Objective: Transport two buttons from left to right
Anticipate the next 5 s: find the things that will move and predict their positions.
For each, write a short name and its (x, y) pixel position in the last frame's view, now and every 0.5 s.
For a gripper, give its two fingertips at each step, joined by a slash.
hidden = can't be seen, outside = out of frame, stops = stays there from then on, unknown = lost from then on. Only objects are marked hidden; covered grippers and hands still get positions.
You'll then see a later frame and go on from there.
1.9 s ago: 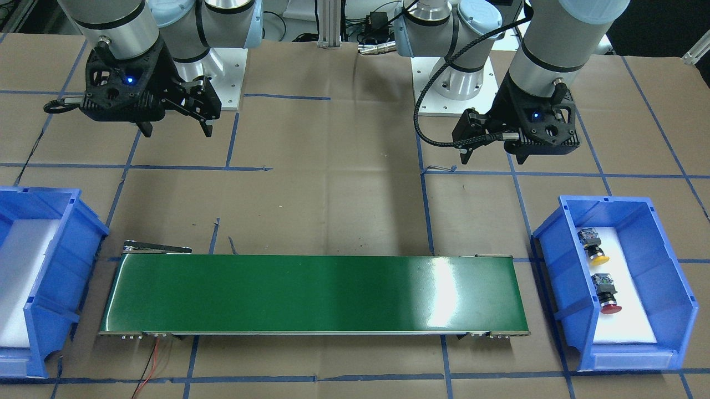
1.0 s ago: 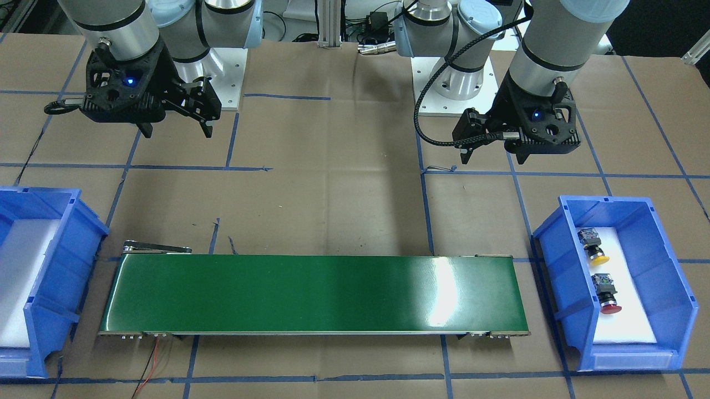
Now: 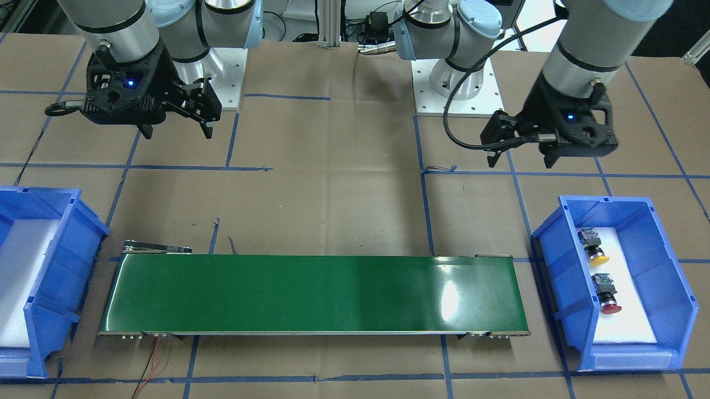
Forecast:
yellow push button: (593, 246) (593, 246) (593, 246) (593, 246) (593, 246) (593, 246) (593, 246) (605, 244) (630, 238) (656, 233) (647, 238)
robot's left gripper: (584, 167)/(532, 167) (636, 169)/(586, 168) (664, 185)/(617, 186) (668, 229)/(625, 231) (642, 240)/(602, 241) (617, 240)/(579, 241) (606, 248)/(570, 249) (603, 250)/(576, 252) (609, 244)/(593, 245) (655, 236)/(637, 237) (637, 251)/(616, 251)

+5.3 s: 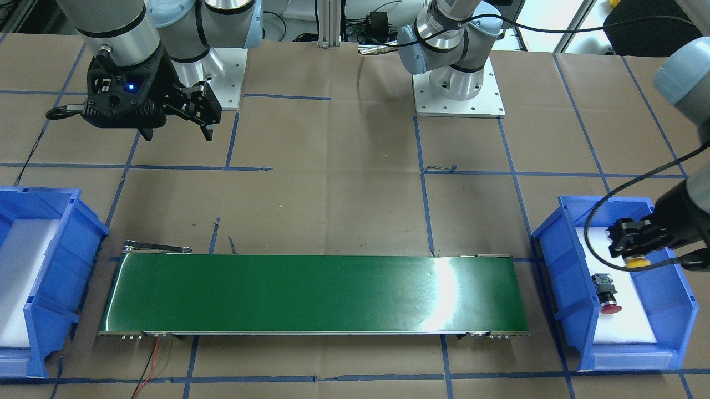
yellow push button: (630, 245) (542, 271) (476, 290) (465, 290) (452, 291) (441, 291) (430, 290) (420, 290) (411, 290) (400, 290) (387, 290)
robot's left gripper: (587, 259)/(566, 259) (497, 277)/(477, 277) (478, 294)/(459, 293) (496, 294)/(458, 295) (522, 272)/(472, 273) (564, 270)/(513, 271) (639, 272)/(589, 270) (664, 275)/(619, 272) (653, 285)/(609, 283) (636, 292)/(595, 291) (626, 298)/(589, 296)

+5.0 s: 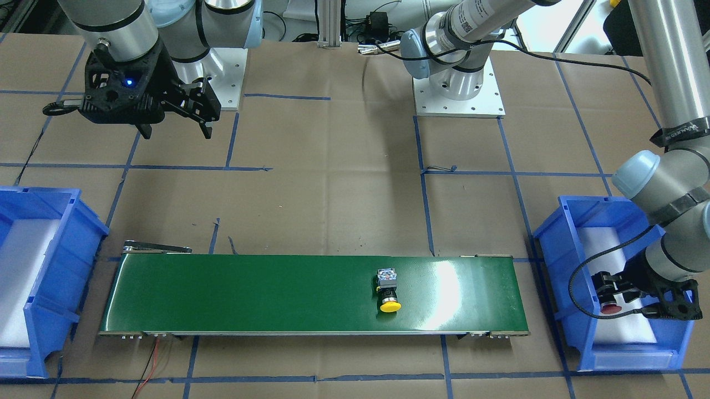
yellow push button: (387, 290) (376, 290) (364, 290) (353, 290) (342, 290) (331, 290) (319, 290) (308, 290) (296, 290) (285, 290) (273, 290)
red push button: (606, 294) (617, 281) (628, 268) (639, 255) (555, 256) (499, 263) (493, 276) (487, 289) (479, 294) (470, 295) (459, 294)
robot's left gripper: (627, 298)/(589, 296) (623, 301)/(608, 301) (659, 286)/(643, 285) (655, 262)/(638, 262) (556, 263)/(540, 264) (495, 273)/(480, 275) (487, 286)/(472, 288) (490, 298)/(475, 300) (495, 300)/(474, 303) (518, 296)/(474, 304) (527, 255)/(478, 260)
robot's right gripper: (207, 135)/(152, 135) (207, 135)/(152, 134) (207, 134)/(151, 134) (207, 134)/(151, 134) (207, 134)/(152, 134) (208, 134)/(152, 134) (208, 135)/(153, 135) (206, 145)/(150, 144) (201, 158)/(144, 158) (198, 183)/(139, 182) (202, 203)/(144, 203)

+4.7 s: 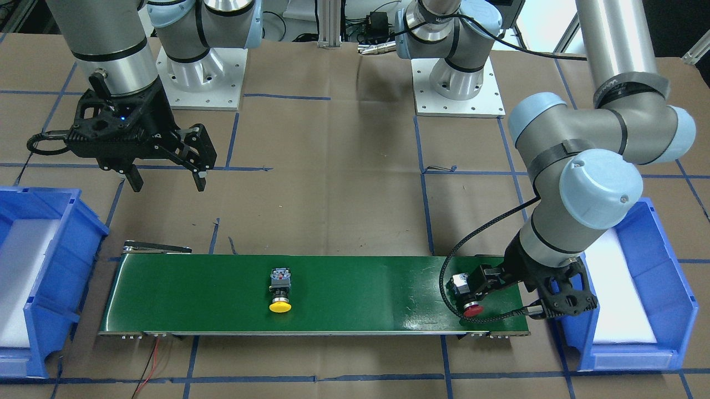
yellow push button: (281, 290) (268, 290) (256, 290) (245, 290) (234, 290) (222, 290) (212, 290) (202, 290) hidden hidden hidden
red push button: (466, 295) (454, 294) (443, 294) (432, 295) (421, 295) (411, 295) (400, 295) (389, 295) (379, 295) (368, 295) (357, 295)
robot's left gripper: (525, 287)/(479, 295) (521, 229)/(471, 231) (509, 174)/(457, 170) (513, 153)/(462, 150) stops
robot's right gripper: (200, 189)/(142, 189) (205, 210)/(149, 210) (211, 224)/(158, 225) (213, 249)/(160, 249) (216, 277)/(166, 277) (220, 289)/(172, 289) (225, 291)/(178, 291) (222, 288)/(190, 289) (202, 286)/(181, 286) (120, 289)/(97, 286) outside

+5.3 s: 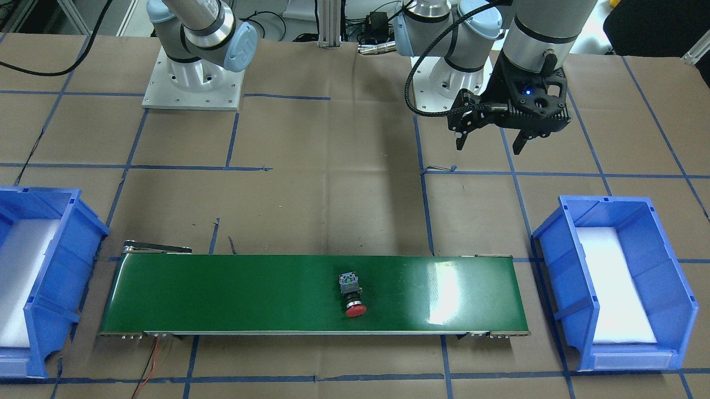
red push button: (352, 295) (340, 295) (328, 295) (317, 295) (306, 295) (294, 295) (283, 295) (271, 295) (259, 295) (247, 295) (235, 295)
robot's right gripper: outside (28, 262)/(6, 263) (49, 248)/(30, 248) (59, 245)/(24, 246) (44, 244)/outside outside (67, 242)/(9, 234) (176, 214)/(117, 208) (196, 212)/(140, 207) (199, 214)/(144, 209) (200, 235)/(147, 230)

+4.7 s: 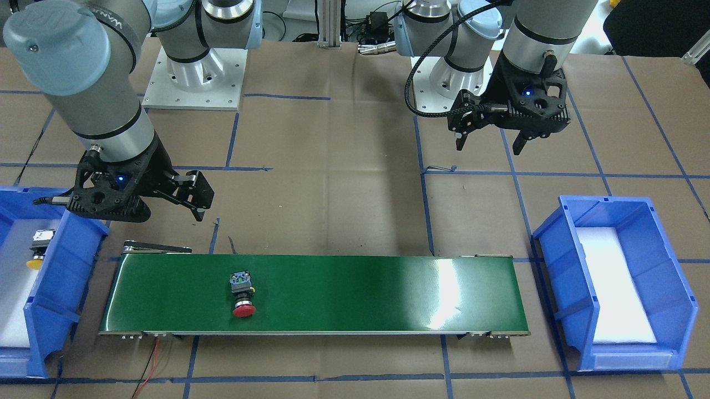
red push button: (242, 295) (231, 294) (220, 294) (209, 294) (166, 291) (119, 288) hidden hidden hidden hidden hidden
robot's right gripper: (199, 217)/(145, 212) (199, 253)/(145, 249) (203, 272)/(152, 268) (214, 291)/(167, 288) (215, 292)/(177, 289) (172, 284)/(148, 282) (23, 277)/outside outside outside (18, 294)/outside (16, 300)/outside

